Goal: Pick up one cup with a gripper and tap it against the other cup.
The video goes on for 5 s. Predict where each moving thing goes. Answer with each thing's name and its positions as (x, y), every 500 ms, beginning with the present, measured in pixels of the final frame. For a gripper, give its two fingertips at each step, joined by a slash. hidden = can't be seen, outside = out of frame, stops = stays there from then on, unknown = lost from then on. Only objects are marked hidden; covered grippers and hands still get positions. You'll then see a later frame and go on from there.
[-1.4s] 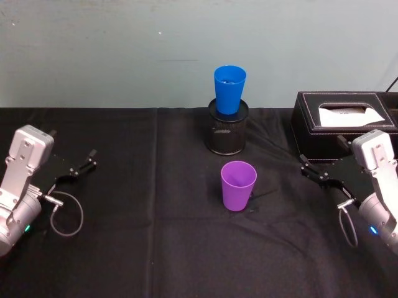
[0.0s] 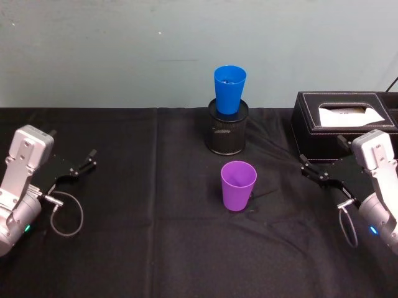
purple cup: (238, 185) (238, 185) (238, 185) (237, 185) (236, 184) (236, 184) (240, 174) (248, 156) stops
robot's right gripper: (303, 158)/(338, 139) (300, 162)/(335, 143) (269, 197)/(300, 175) (241, 196)/(271, 176) (224, 189)/(253, 170) (215, 184)/(242, 166) (222, 167)/(245, 152) (228, 151)/(252, 137) stops

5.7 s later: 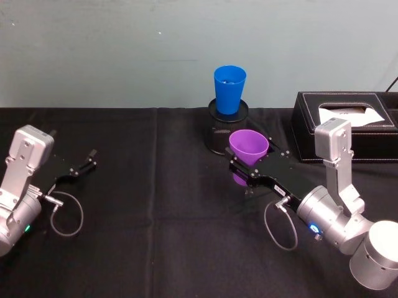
purple cup: (248, 156) (248, 156) (248, 156) (248, 156) (248, 156) (248, 156) (248, 152) (246, 140) (238, 119) (236, 109) (236, 107)
robot's right gripper: (228, 151)/(251, 137) (228, 151)/(251, 137) (228, 151)/(251, 137) (228, 151)/(251, 137) (228, 151)/(251, 137) (228, 151)/(251, 137) (228, 151)/(251, 137) (227, 133)/(251, 120) (218, 110)/(242, 100) (217, 99)/(240, 91) (218, 98)/(242, 90)

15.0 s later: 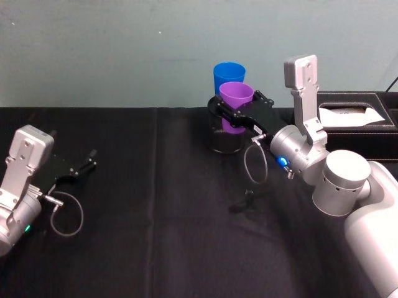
purple cup: (236, 107) (236, 107) (236, 107) (236, 107) (236, 107) (235, 118) (235, 146) (234, 174) (233, 183) stops
robot's right gripper: (218, 98)/(241, 90) (218, 98)/(241, 90) (218, 98)/(241, 90) (218, 98)/(241, 90) (218, 98)/(241, 90) (217, 100)/(241, 91) (213, 136)/(237, 125) (215, 170)/(239, 157) (211, 171)/(243, 155) (252, 139)/(289, 129) (264, 137)/(301, 129)

